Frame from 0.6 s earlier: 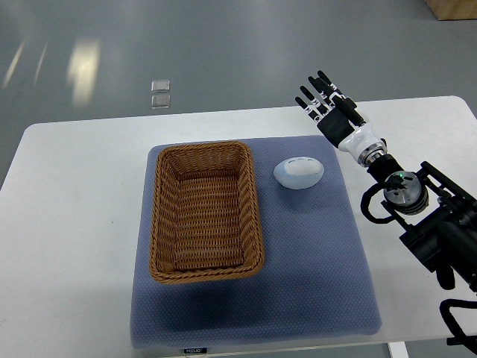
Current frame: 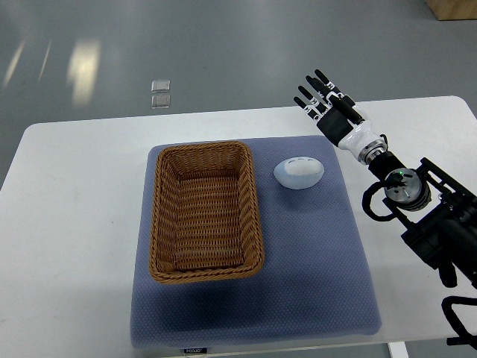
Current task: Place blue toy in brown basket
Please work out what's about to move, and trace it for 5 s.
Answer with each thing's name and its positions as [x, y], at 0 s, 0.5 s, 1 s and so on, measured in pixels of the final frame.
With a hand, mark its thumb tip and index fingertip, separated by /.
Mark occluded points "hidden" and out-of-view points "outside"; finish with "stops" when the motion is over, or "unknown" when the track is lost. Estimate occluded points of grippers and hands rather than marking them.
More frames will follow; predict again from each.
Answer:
light blue plush toy: [299, 173] [299, 173] [299, 173] [299, 173] [299, 173] [299, 173] [290, 170] [248, 139] [181, 183] [185, 203] [187, 213]
black and white robot hand: [332, 98]/[317, 71] [316, 120]/[296, 90] [300, 143]/[274, 109] [295, 163]/[267, 128] [307, 181]/[280, 145] [310, 190]/[284, 156] [295, 177]/[284, 152] [257, 144]/[243, 118] [190, 187]/[172, 161] [191, 207]/[164, 176] [202, 133]/[188, 99]

